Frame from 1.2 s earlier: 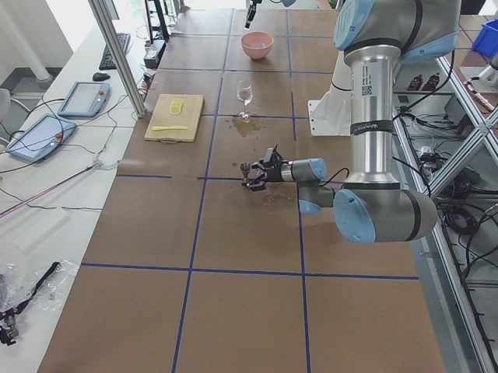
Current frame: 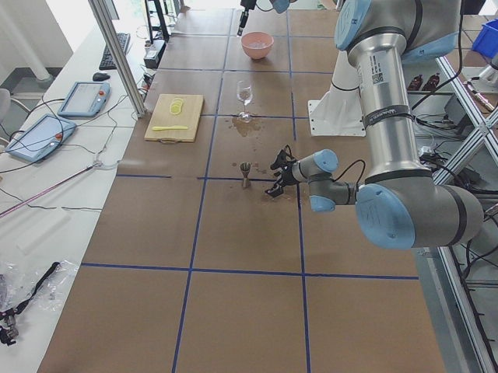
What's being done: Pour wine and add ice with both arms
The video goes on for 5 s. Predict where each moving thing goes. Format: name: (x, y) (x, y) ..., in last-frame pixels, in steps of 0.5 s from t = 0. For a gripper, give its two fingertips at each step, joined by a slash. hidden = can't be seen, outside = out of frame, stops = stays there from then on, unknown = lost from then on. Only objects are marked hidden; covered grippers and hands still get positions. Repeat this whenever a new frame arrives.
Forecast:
clear ice cube: (239, 36) (241, 50) (242, 64) (244, 78) (245, 80) (245, 81) (245, 84) (245, 91) (245, 98) stops
robot's left gripper: (266, 191)/(274, 176) (278, 197)/(287, 180) (283, 194)/(291, 177) (289, 192)/(297, 174) (292, 187)/(299, 169) (292, 186)/(299, 169) (295, 180)/(301, 163) (296, 171)/(303, 154) (267, 163)/(277, 148) (228, 151)/(240, 138) (196, 175)/(209, 157)
robot's right gripper: (240, 38)/(240, 38) (236, 50)/(236, 50) (242, 66)/(242, 66) (245, 79)/(245, 79) (246, 81)/(246, 81) (246, 82)/(246, 81) (246, 81)/(246, 79) (248, 73)/(248, 71) (247, 64)/(249, 62) (241, 56)/(241, 53) (229, 42)/(229, 36)

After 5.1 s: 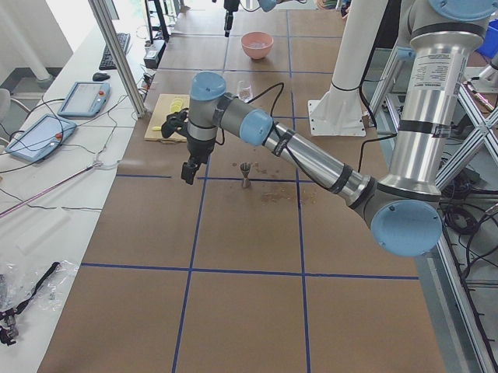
robot's left gripper: (191, 181)/(205, 162) (178, 225)/(191, 201) (192, 253)/(203, 227) (205, 265)/(215, 238) (218, 276)/(225, 248) (218, 268)/(223, 240) stops
robot's right gripper: (228, 40)/(227, 34) (228, 27)/(226, 19) (235, 13)/(232, 6) (242, 9)/(240, 3) (246, 9)/(244, 4) stops

